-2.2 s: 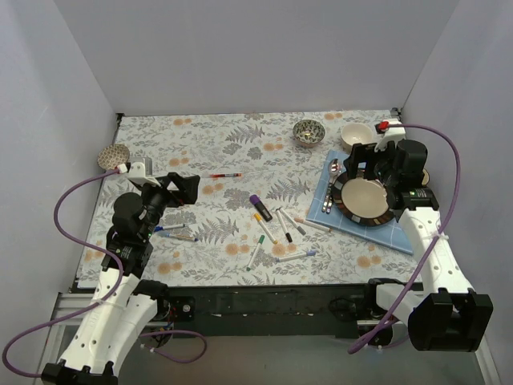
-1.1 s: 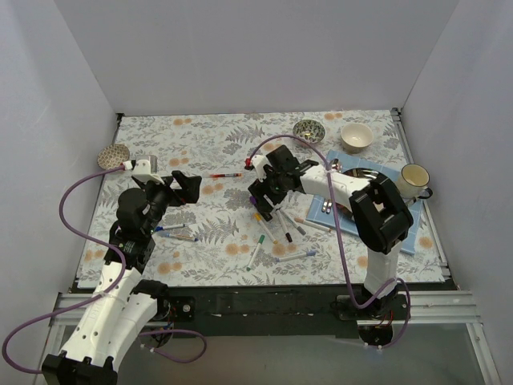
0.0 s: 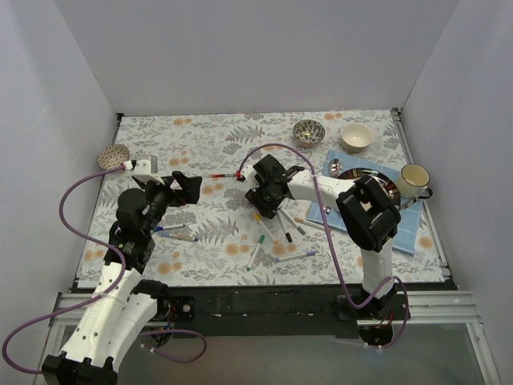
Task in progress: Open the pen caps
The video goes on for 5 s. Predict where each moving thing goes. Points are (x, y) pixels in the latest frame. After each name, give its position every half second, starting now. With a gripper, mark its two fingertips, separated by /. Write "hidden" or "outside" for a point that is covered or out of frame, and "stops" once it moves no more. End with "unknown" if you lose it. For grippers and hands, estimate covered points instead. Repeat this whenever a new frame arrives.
black highlighter with purple tip: (264, 209) (264, 205) (267, 200) (269, 199) (269, 201) (267, 203) (266, 207) (269, 206) (267, 207) (268, 200) (273, 190)
robot's left gripper: (173, 176)/(200, 176) (184, 177)/(208, 176) (224, 207)/(229, 192) (245, 190)/(253, 176) (255, 191)/(261, 185) (257, 188)/(260, 186) (264, 195)/(266, 195) (267, 191)/(269, 192) (261, 182)/(263, 183) (198, 105)/(201, 104) (180, 140)/(182, 137)
robot's right gripper: (263, 214)/(269, 206) (263, 210)/(266, 206) (271, 195)/(273, 191) (267, 202)/(268, 198) (267, 202)/(268, 199) (266, 204)/(268, 199) (263, 216)/(263, 208) (264, 219)/(261, 217) (260, 214)/(259, 213) (260, 220)/(260, 219) (268, 203)/(268, 202)

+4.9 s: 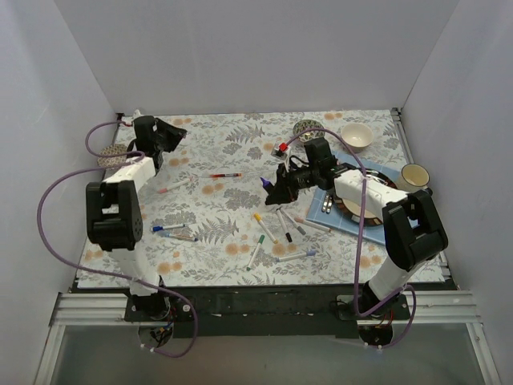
black highlighter with purple tip: (272, 189) (275, 190) hidden hidden hidden hidden hidden (272, 156) stops
robot's left gripper: (183, 134)/(184, 131) (176, 144)/(178, 141) (162, 151)/(170, 133) (167, 159)/(182, 146) (178, 180)/(193, 169) (184, 189)/(203, 180) (177, 186)/(198, 178) (180, 186)/(201, 179) (182, 186)/(203, 179) (182, 186)/(203, 179) (194, 190)/(211, 184)
robot's right gripper: (265, 201)/(266, 200) (271, 201)/(272, 200) (270, 173)/(271, 171) (270, 157)/(273, 154) (270, 161)/(276, 153) (265, 169)/(269, 153) (288, 210)/(292, 201) (304, 226)/(307, 217) (308, 227)/(310, 221) (308, 233)/(310, 226) (311, 226)/(311, 226)

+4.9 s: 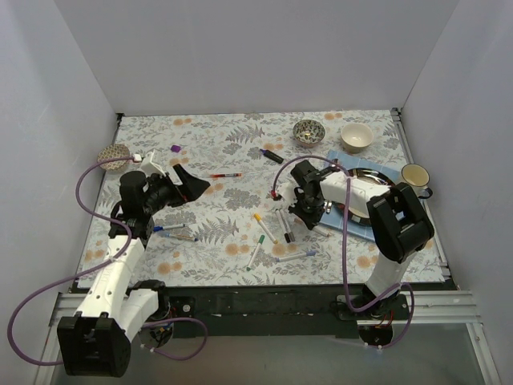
white pen with peach tip: (314, 229) (308, 225) (300, 222) (296, 220) (298, 219) (300, 218) (298, 218) (294, 222) stops
peach pen cap: (298, 221) (295, 215) (289, 210) (286, 207) hidden hidden hidden hidden hidden hidden hidden
robot's left gripper: (190, 188)/(209, 183) (234, 211)/(246, 202) (272, 207)/(283, 201) (286, 202)/(291, 200) (294, 201)/(297, 200) (295, 201)/(297, 200) (295, 195)/(297, 195) (242, 113)/(244, 111) (184, 128)/(186, 125) (170, 159)/(171, 156) (167, 160)/(171, 151)
robot's right gripper: (311, 226)/(311, 226) (299, 216)/(299, 216) (291, 218)/(291, 218) (292, 216)/(292, 216) (295, 214)/(295, 214) (294, 215)/(294, 213) (293, 217)/(293, 217) (288, 225)/(288, 225) stops

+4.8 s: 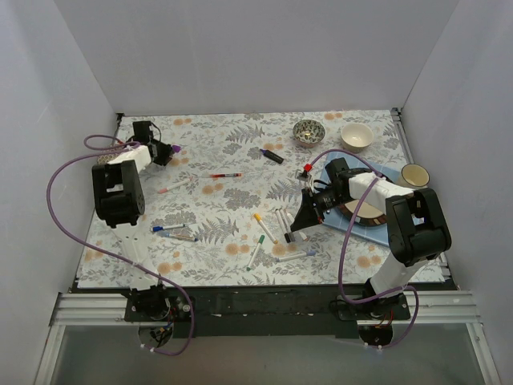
white pen with peach tip: (297, 225) (298, 225) (291, 196) (285, 173) (282, 169) hidden hidden hidden hidden hidden hidden
white pen with yellow tip: (266, 229) (266, 229) (266, 229) (266, 229) (266, 229) (266, 229) (266, 229) (266, 229) (267, 229) (266, 225) (262, 214)
yellow pen cap: (257, 217) (257, 217) (257, 217) (257, 217) (257, 217) hidden hidden hidden hidden hidden (248, 208)
robot's left gripper: (169, 158)/(171, 153) (165, 164)/(172, 146) (175, 164)/(190, 152) (175, 180)/(198, 173) (173, 179)/(197, 173) stops
robot's right gripper: (290, 228)/(290, 228) (292, 226)/(292, 226) (289, 183)/(290, 183) (276, 168)/(277, 168) (276, 167)/(278, 163) (280, 178)/(284, 172) (278, 227)/(277, 217) (265, 233)/(266, 223) (269, 237)/(270, 226) (266, 227)/(267, 223) (261, 214)/(262, 213)

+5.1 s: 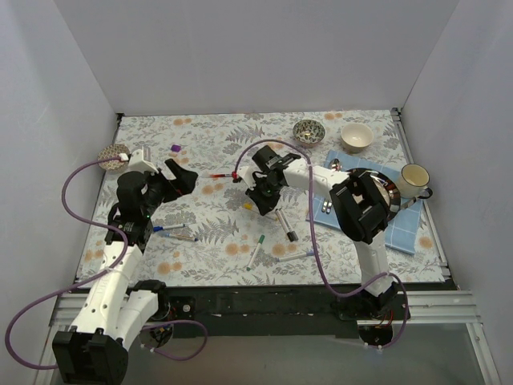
white pen with yellow tip: (262, 213) (257, 205) (255, 213) (256, 213) (259, 214) (263, 213) (262, 219) (266, 217) (273, 211) (283, 193) (292, 171)
yellow pen cap: (248, 206) (242, 197) (241, 204) (242, 203) (246, 201) (249, 197) (203, 136) (174, 142) (169, 155) hidden hidden
robot's left gripper: (173, 180)/(196, 173) (214, 204)/(223, 191) (236, 204)/(243, 195) (244, 200)/(249, 195) (248, 198)/(249, 196) (253, 197)/(255, 196) (209, 138)/(211, 136) (170, 137)/(171, 135) (166, 156)/(168, 153) (164, 162)/(171, 147) (159, 154)/(175, 142)
robot's right gripper: (262, 214)/(262, 212) (256, 208)/(256, 207) (254, 216)/(254, 215) (254, 213)/(255, 212) (256, 213)/(256, 213) (255, 215)/(256, 212) (253, 218)/(253, 218) (258, 219)/(258, 218) (265, 210)/(265, 210) (273, 202)/(273, 202) (279, 168)/(279, 167)

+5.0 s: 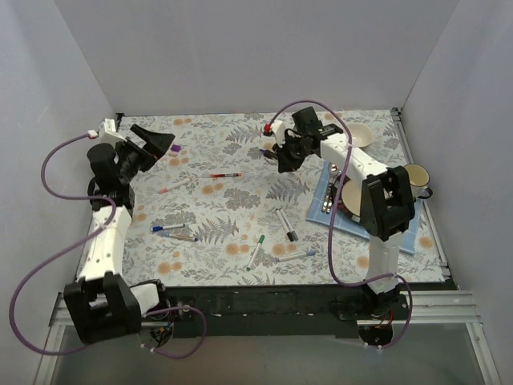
white pen with yellow tip: (293, 172) (283, 169) (279, 168) hidden hidden hidden hidden hidden hidden hidden hidden
red pen with clear cap: (224, 175) (224, 175) (224, 175) (224, 175) (224, 175) (225, 175) (227, 174) (238, 187) (247, 197) (248, 199) (247, 203)
robot's left gripper: (158, 149)/(173, 135) (175, 182)/(195, 175) (173, 181)/(194, 174) (169, 179)/(191, 173) (163, 181)/(186, 173) (159, 186)/(181, 174) (155, 186)/(177, 173) (154, 186)/(176, 173) (156, 185)/(177, 172) (158, 184)/(179, 171) (203, 213)/(209, 194)
robot's right gripper: (280, 170)/(280, 170) (276, 170)/(277, 169) (278, 168)/(281, 161) (269, 193)/(270, 184) (237, 188)/(236, 173) (235, 183)/(235, 166) (236, 176)/(236, 172) (244, 184)/(244, 184) (260, 201)/(260, 199) (256, 200)/(256, 200) (259, 207)/(259, 207)

